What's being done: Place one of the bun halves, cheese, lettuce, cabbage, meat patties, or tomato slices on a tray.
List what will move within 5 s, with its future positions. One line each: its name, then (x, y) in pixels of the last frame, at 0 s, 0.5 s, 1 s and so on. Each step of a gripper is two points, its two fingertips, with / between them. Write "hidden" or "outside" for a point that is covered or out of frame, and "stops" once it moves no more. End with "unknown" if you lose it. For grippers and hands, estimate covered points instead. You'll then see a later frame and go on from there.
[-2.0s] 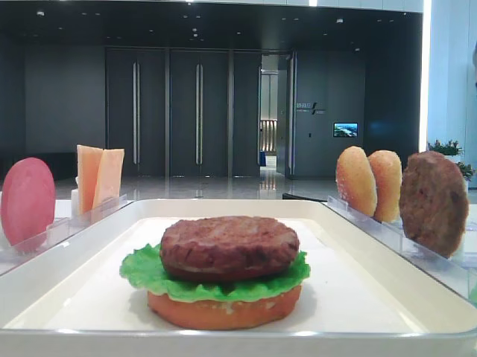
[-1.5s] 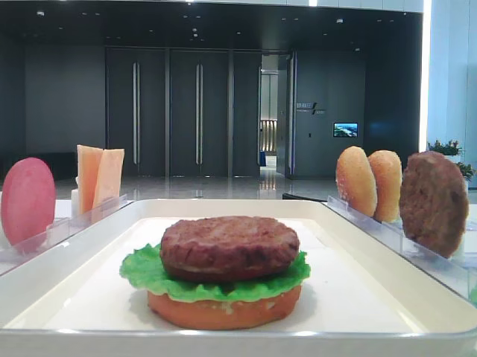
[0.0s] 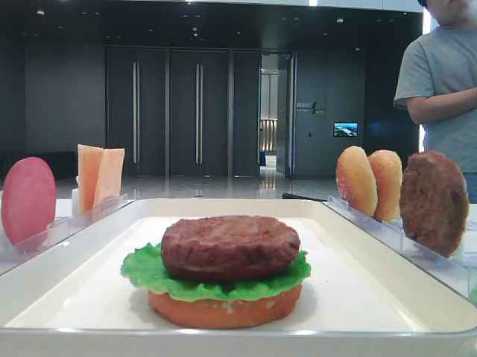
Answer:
robot's left gripper: outside outside outside outside/(0, 78) outside outside/(24, 78) (38, 82)/(83, 84) (78, 113)/(124, 115) (90, 134)/(135, 135) (102, 138)/(147, 138) (110, 157)/(153, 156)

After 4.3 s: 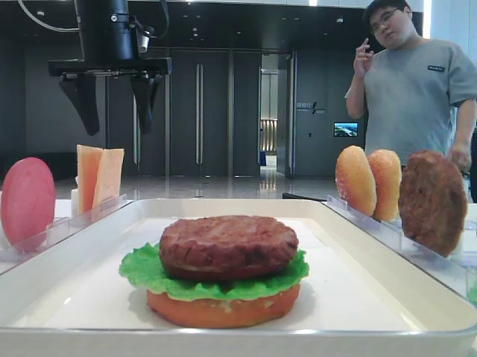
orange cheese slice: (107, 186) (107, 186) (107, 186) (108, 186) (113, 180) (128, 159) (134, 137) (134, 112) (157, 90) (226, 82) (291, 52)
robot's left gripper: (99, 136)/(143, 137) (109, 154)/(154, 153) (106, 160)/(149, 160) (109, 170)/(136, 172) (113, 171)/(115, 171) (121, 143)/(123, 144) (139, 116)/(141, 116) (126, 95)/(128, 95) (145, 72)/(147, 71) (213, 76)/(216, 75) (276, 26)/(278, 23)

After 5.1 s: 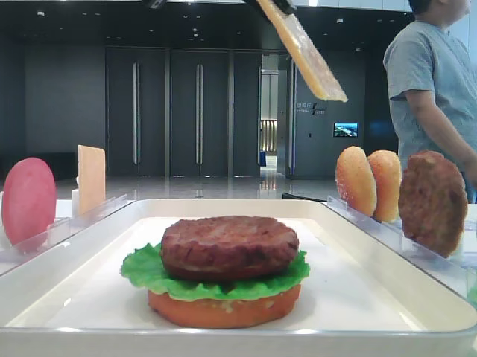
orange cheese slice: (301, 47) (292, 110) (269, 144) (257, 163) (259, 162) (262, 178) (247, 194) (231, 203) (226, 214) (223, 227) (222, 230)
robot's left gripper: (282, 18)/(285, 16) (275, 81)/(278, 78) (263, 126)/(267, 123) (232, 130)/(235, 128) (244, 129)/(247, 127) (245, 143)/(248, 140) (225, 165)/(228, 163) (206, 177)/(208, 175) (192, 185)/(207, 176) (171, 196)/(229, 164) (143, 179)/(215, 143)

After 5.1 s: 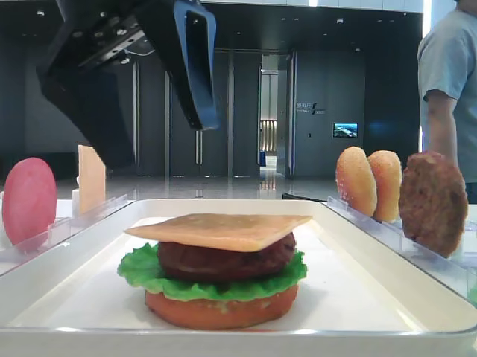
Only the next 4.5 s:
robot's left gripper: (132, 173)/(204, 139) (66, 111)/(131, 93) (30, 84)/(94, 73) outside/(3, 31) outside outside outside stops

